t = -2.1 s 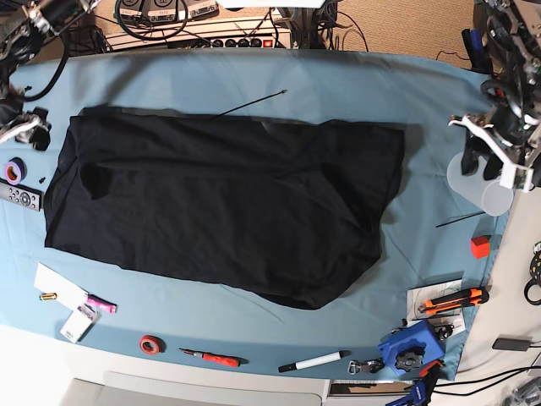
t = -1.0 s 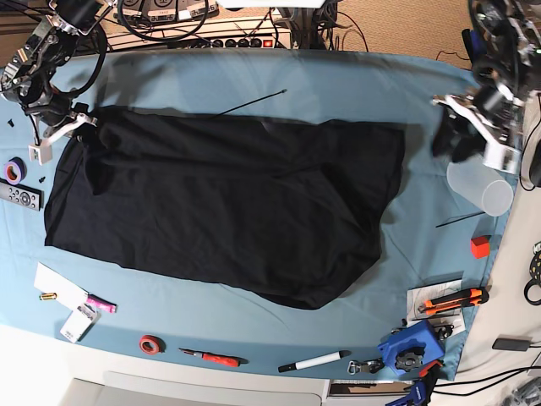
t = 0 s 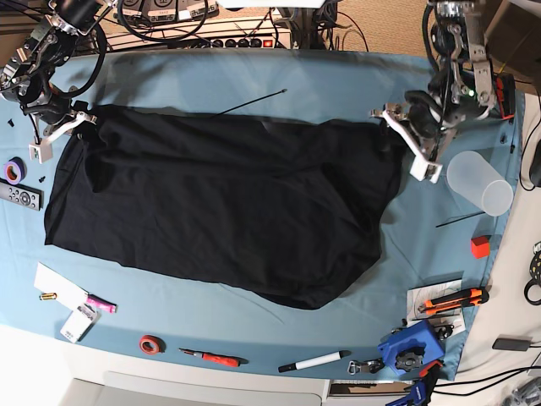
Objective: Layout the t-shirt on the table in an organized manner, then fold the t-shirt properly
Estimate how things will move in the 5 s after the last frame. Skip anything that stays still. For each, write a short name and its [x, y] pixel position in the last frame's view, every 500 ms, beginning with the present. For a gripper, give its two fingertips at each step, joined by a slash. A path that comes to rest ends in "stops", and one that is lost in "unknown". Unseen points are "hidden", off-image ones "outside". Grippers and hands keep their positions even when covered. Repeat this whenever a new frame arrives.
black t-shirt: [227, 203] [228, 199] [225, 180] [224, 166] [224, 166] [224, 166] [224, 166] [224, 166] [224, 167] [225, 167] [232, 173]
robot's left gripper: [390, 153]/[373, 149] [374, 140]/[372, 139] [383, 112]/[382, 112] [380, 83]/[378, 83] [382, 81]/[372, 76] [416, 137]/[402, 129] [365, 248]/[345, 233] [348, 269]/[332, 256] [313, 271]/[297, 258] [320, 277]/[304, 264] [332, 281]/[331, 281]
robot's right gripper: [98, 128]/[97, 128] [93, 130]/[91, 130] [74, 118]/[73, 118] [76, 107]/[75, 106] [76, 110]/[69, 108] [45, 134]/[39, 131] [54, 154]/[48, 152] [121, 142]/[114, 142] stops

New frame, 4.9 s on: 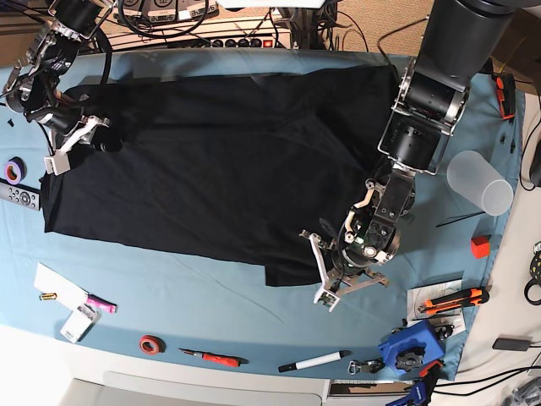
black t-shirt: [227, 170] [249, 184] [249, 184] [249, 184] [248, 181] [247, 177] [245, 174] [244, 169] stops
robot's left gripper: [324, 278]/[323, 277] [361, 305]/[360, 305] [340, 326]/[316, 311] [332, 305]/[318, 283] [331, 293]/[330, 292] [341, 316]/[340, 316] [342, 267]/[340, 266] [351, 195]/[342, 188] [345, 247]/[331, 226] [326, 238]/[310, 215] [333, 220]/[319, 197]
robot's right gripper: [124, 141]/[116, 141] [124, 141]/[116, 141] [129, 153]/[121, 154] [166, 145]/[157, 147] [165, 145]/[157, 147] [165, 145]/[157, 148] [164, 149]/[155, 151] stops

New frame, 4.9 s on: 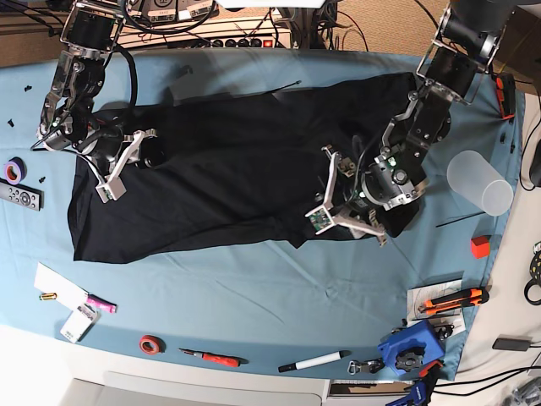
robot's left gripper: [328, 225]/[314, 202] [334, 212]/[333, 211] [330, 232]/[328, 230] [332, 230]/[331, 228] [332, 230]/[331, 228] [332, 230]/[331, 228] [331, 231]/[329, 229] [331, 231]/[329, 229] [330, 231]/[328, 230] [325, 230]/[324, 228] [327, 245]/[326, 243]
robot's right gripper: [163, 151]/[154, 153] [103, 199]/[94, 198] [86, 209]/[77, 207] [49, 237]/[40, 234] [70, 237]/[62, 234] [89, 226]/[81, 222] [83, 222]/[82, 221] [99, 180]/[98, 180] [78, 215]/[63, 212] [116, 214]/[102, 210] [100, 238]/[99, 238]

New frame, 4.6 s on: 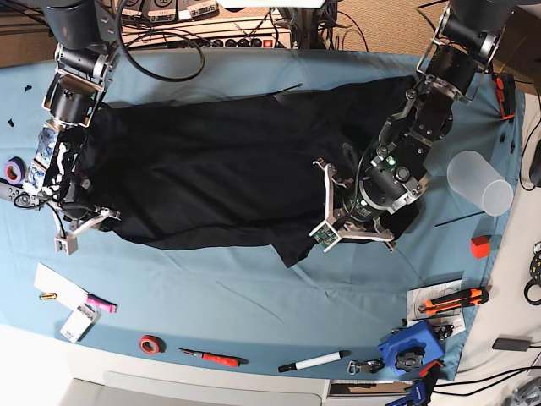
black t-shirt: [253, 167] [250, 174] [247, 181] [248, 160] [252, 152] [252, 152] [250, 152] [250, 152] [250, 152] [247, 152] [215, 151]
black zip tie: [268, 96] [268, 96] [268, 96] [268, 96] [268, 96] [268, 96] [268, 96] [268, 96] [268, 96] [266, 96] [221, 96]
robot's left gripper: [325, 230]/[323, 228] [331, 268]/[329, 266] [346, 264]/[345, 262] [344, 209]/[342, 207] [347, 172]/[345, 170] [348, 153]/[344, 150] [361, 157]/[341, 143] [359, 155]/[339, 142] [357, 157]/[338, 143] [356, 160]/[336, 146] [367, 163]/[366, 163]
robot's right gripper: [119, 216]/[108, 213] [96, 260]/[94, 260] [108, 275]/[107, 275] [68, 220]/[66, 219] [61, 169]/[59, 169] [65, 160]/[62, 160] [52, 171]/[42, 168] [70, 149]/[58, 142] [96, 141]/[89, 134] [115, 149]/[112, 147] [52, 167]/[48, 166]

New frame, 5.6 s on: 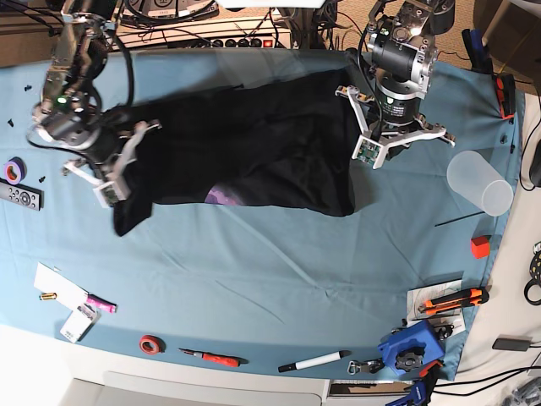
black t-shirt: [232, 150] [238, 146] [238, 146] [238, 146] [237, 146] [237, 146] [302, 162] [303, 165] [272, 165] [256, 161] [249, 163]
black zip tie: [210, 96] [210, 96] [210, 96] [210, 96] [210, 96] [210, 96] [275, 105] hidden hidden hidden hidden
robot's left gripper: [384, 160]/[383, 159] [393, 164]/[376, 156] [403, 172]/[386, 165] [337, 168]/[305, 158] [347, 164]/[321, 162] [303, 153]/[288, 151] [373, 179]/[369, 178] [374, 195]/[370, 193] [281, 186]/[277, 182] [232, 172]/[229, 168] [233, 212]/[217, 194]
robot's right gripper: [143, 164]/[138, 166] [206, 137]/[191, 149] [194, 147]/[177, 159] [96, 170]/[77, 172] [65, 156]/[46, 156] [65, 156]/[46, 156] [64, 161]/[46, 160] [78, 167]/[60, 166] stops

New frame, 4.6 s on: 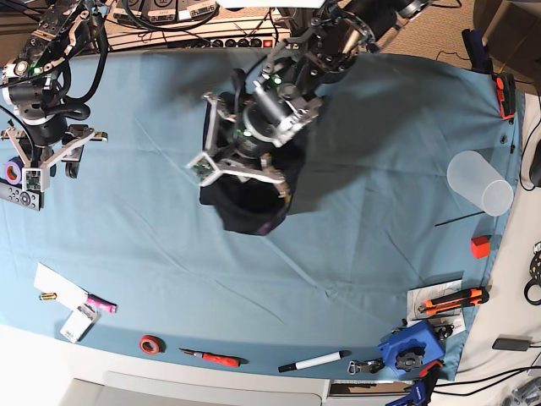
black t-shirt: [253, 161] [248, 164] [243, 167] [238, 164] [237, 163] [238, 165] [237, 163] [233, 158] [227, 154] [227, 155] [236, 158]
robot's left gripper: [218, 177]/[211, 167] [246, 226]/[226, 210] [327, 283]/[306, 275] [271, 221]/[256, 208] [253, 229]/[237, 215] [268, 265]/[252, 251] [248, 217]/[236, 206] [215, 175]/[207, 166] [199, 134]/[193, 121] [262, 166]/[252, 158] [287, 168]/[277, 161]
robot's right gripper: [81, 166]/[62, 164] [81, 166]/[62, 165] [81, 166]/[62, 165] [81, 166]/[62, 165] [80, 169]/[62, 168] [80, 170]/[61, 169] [79, 173]/[61, 171] [79, 175]/[60, 174] [100, 184]/[81, 186] [190, 160]/[176, 169] [229, 166]/[217, 171]

